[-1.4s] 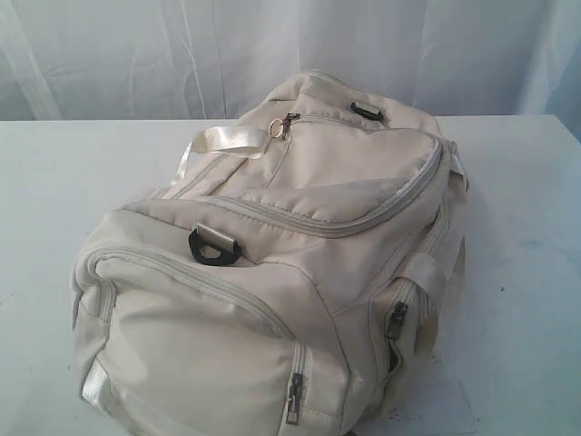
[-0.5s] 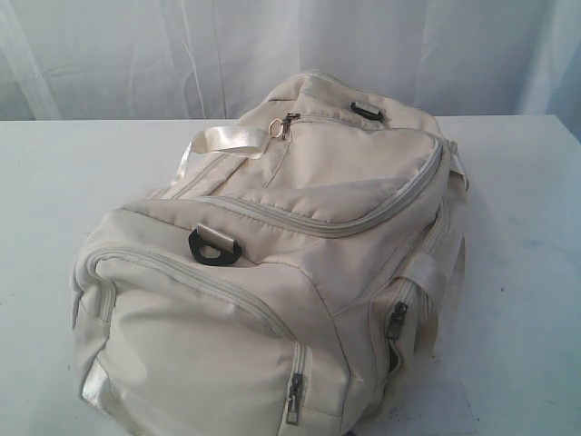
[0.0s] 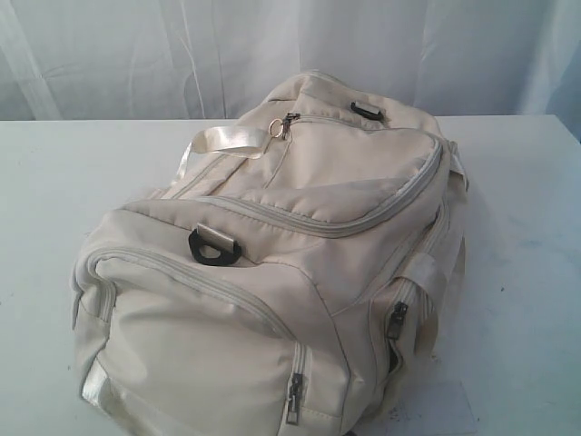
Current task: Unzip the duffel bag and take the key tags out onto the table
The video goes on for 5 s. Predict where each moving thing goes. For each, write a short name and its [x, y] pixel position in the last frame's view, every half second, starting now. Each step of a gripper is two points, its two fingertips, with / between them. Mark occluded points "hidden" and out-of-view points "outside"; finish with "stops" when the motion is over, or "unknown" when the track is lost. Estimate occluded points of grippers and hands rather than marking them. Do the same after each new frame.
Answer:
cream duffel bag: [275, 263] [275, 263] [275, 263] [275, 263] [275, 263] [256, 263] stops
robot's left gripper: outside outside [94, 148]/[97, 149] [233, 293]/[237, 313] [225, 250]/[228, 333] [96, 245]/[95, 260] [82, 219]/[92, 292] [95, 214]/[115, 288] [105, 199]/[137, 264] [110, 195]/[144, 259] [112, 195]/[146, 259]
robot's right gripper: outside outside outside outside outside outside outside outside outside [452, 43]/[452, 43] [337, 86]/[337, 86]

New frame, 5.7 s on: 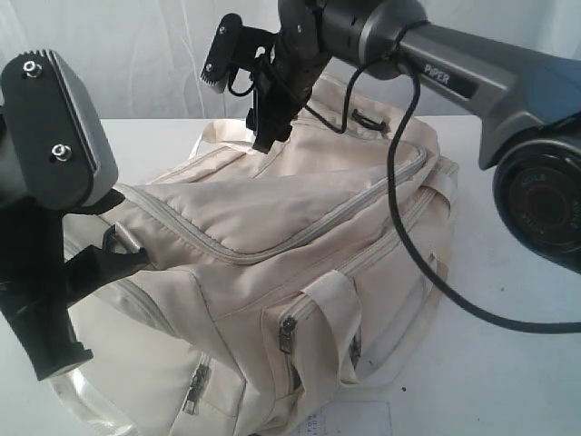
cream duffel bag: [252, 263] [252, 263] [253, 264] [255, 265] [271, 270] stops
robot's left gripper: [112, 196]/[146, 260] [112, 196]/[147, 260] [111, 197]/[145, 260] [108, 199]/[142, 263] [81, 179]/[120, 242] outside [144, 120]/[147, 121] [253, 130]/[271, 143] [280, 165]/[313, 191] [292, 176]/[295, 178] [290, 178]/[293, 181]
robot's right gripper: [263, 136]/[279, 93] [275, 139]/[289, 99] [307, 147]/[324, 118] [333, 138]/[337, 133] [359, 122]/[364, 118] [359, 122]/[364, 118] [358, 123]/[363, 119] [355, 124]/[360, 121] [349, 106]/[355, 102] [351, 109]/[356, 106] [343, 94]/[377, 72]

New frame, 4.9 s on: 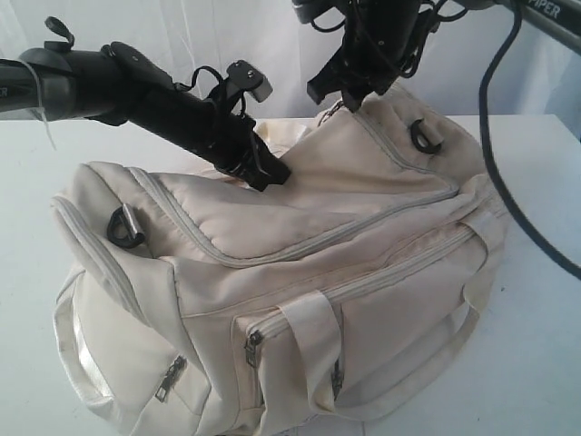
robot's right gripper: [346, 109]/[374, 92] [310, 96]/[342, 72] [299, 129]/[332, 100] [314, 143]/[337, 121] [333, 107]/[340, 103] [343, 80]/[351, 76] [345, 73]/[352, 68] [362, 63]/[364, 62] [365, 69]/[367, 68] [384, 108]/[386, 107] [406, 133]/[408, 132]

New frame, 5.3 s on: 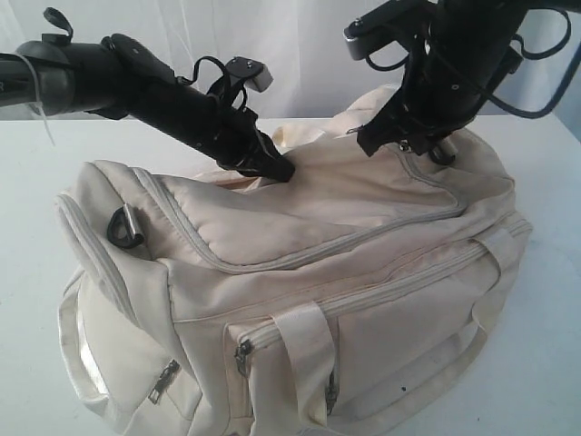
robot's left gripper: [290, 174]/[294, 175] [288, 161]/[292, 163] [282, 184]/[297, 190] [290, 106]/[315, 119] [340, 113]/[366, 136] [348, 129]/[372, 151] [360, 126]/[363, 127] [359, 121]/[362, 123] [360, 124]/[363, 126] [360, 128]/[363, 129] [344, 90]/[347, 91]
robot's right gripper: [416, 152]/[418, 151] [422, 156]/[424, 155] [420, 134]/[422, 133] [420, 134]/[422, 133] [421, 136]/[423, 135] [422, 136]/[423, 135] [427, 146]/[428, 145] [470, 177]/[472, 176] [490, 202]/[492, 201] [501, 226]/[503, 225] [477, 155]/[479, 154]

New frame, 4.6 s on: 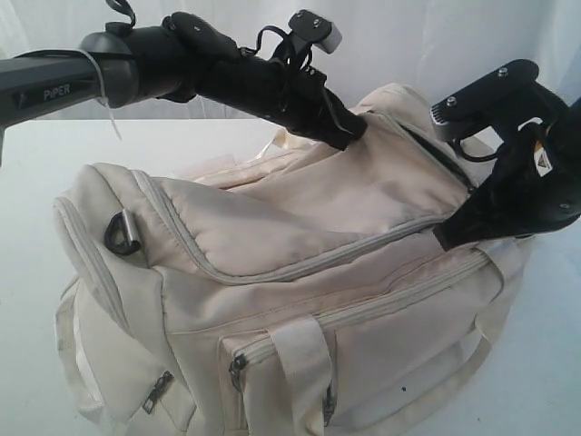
cream duffel bag: [283, 269] [278, 263] [273, 261] [271, 261] [270, 263] [276, 263] [277, 264] stops
robot's left gripper: [360, 128]/[362, 129] [342, 86]/[344, 88] [322, 78]/[325, 79] [319, 82]/[322, 83] [320, 86]/[322, 87] [305, 93]/[321, 101] [305, 117]/[313, 122] [355, 152]/[357, 154] [385, 179]/[431, 222] [403, 186]/[454, 228] [393, 206]/[432, 246]
robot's right gripper: [497, 224]/[499, 223] [476, 148]/[478, 147] [462, 182]/[464, 181] [410, 216]/[411, 216] [384, 232]/[386, 232] [426, 140]/[498, 114] [477, 134]/[550, 107] [486, 115]/[545, 102] [438, 146]/[504, 131] [433, 141]/[498, 125] [521, 133]/outside

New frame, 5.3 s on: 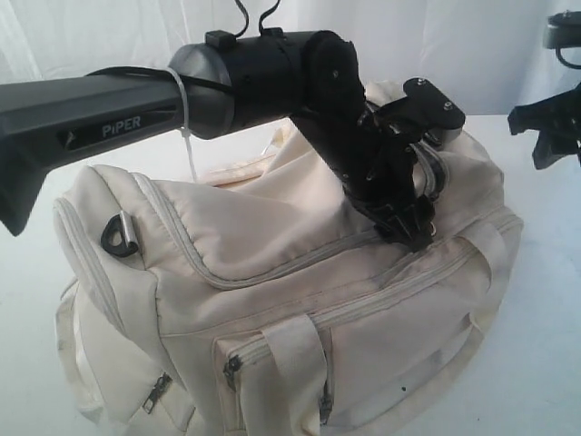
robot's left gripper: [396, 198]/[436, 239] [381, 182]/[419, 226] [313, 149]/[318, 156] [287, 139]/[289, 142] [286, 140]/[289, 143] [287, 140]/[289, 143] [329, 160]/[333, 164] [375, 179]/[396, 233] [405, 188]/[421, 246] [409, 199]/[418, 241] [408, 201]/[415, 235]
robot's right gripper: [530, 168]/[572, 166] [483, 193]/[501, 194] [400, 195]/[438, 198] [396, 225]/[438, 225] [390, 239]/[431, 240] [393, 228]/[418, 229] [417, 179]/[430, 179] [469, 150]/[508, 148] [517, 141]/[558, 144] [512, 143]/[553, 147] [511, 143]/[552, 147]

